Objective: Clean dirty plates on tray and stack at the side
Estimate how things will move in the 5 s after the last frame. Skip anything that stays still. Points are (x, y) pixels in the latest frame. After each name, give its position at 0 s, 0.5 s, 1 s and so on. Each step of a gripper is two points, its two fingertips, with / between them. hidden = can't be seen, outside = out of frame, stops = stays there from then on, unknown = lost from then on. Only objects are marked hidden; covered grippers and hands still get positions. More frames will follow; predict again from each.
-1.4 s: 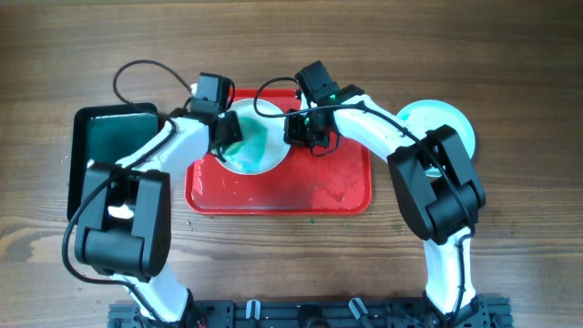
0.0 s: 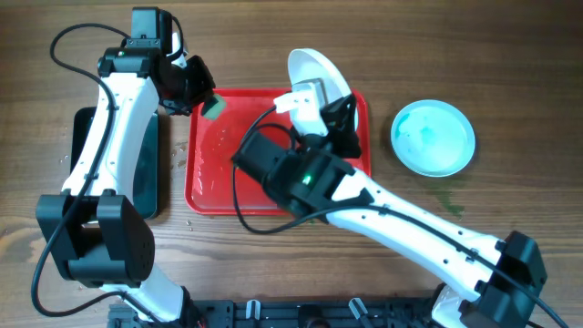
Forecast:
white plate: (321, 88) (353, 113) (441, 123) (433, 136) stops
green sponge: (210, 105) (215, 101) (216, 99) (213, 99) (196, 98) (121, 162) (129, 157) stops
robot's left gripper: (210, 94)/(210, 94) (212, 89)/(212, 89) (212, 87)/(212, 87) (212, 87)/(212, 87) (192, 83)/(192, 83) (111, 159)/(118, 155) (98, 144)/(141, 112) (91, 132)/(143, 105) (135, 170)/(187, 165) (146, 176)/(195, 171) (146, 176)/(195, 171)
robot's right gripper: (352, 95)/(353, 95) (395, 107)/(395, 107) (472, 147)/(474, 149) (451, 115)/(469, 123) (392, 93)/(435, 96) stops

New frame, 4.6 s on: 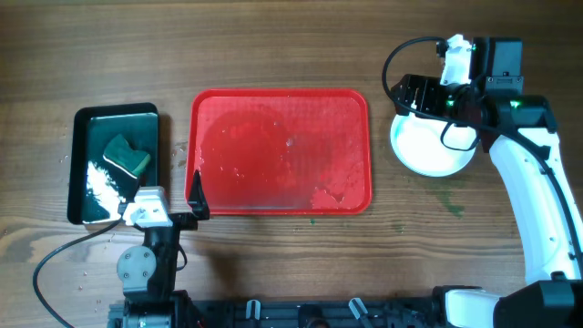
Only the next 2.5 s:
robot's right gripper: (392, 91)/(434, 95) (392, 91)/(434, 95) (409, 78)/(460, 75) (403, 171)/(451, 162) stops

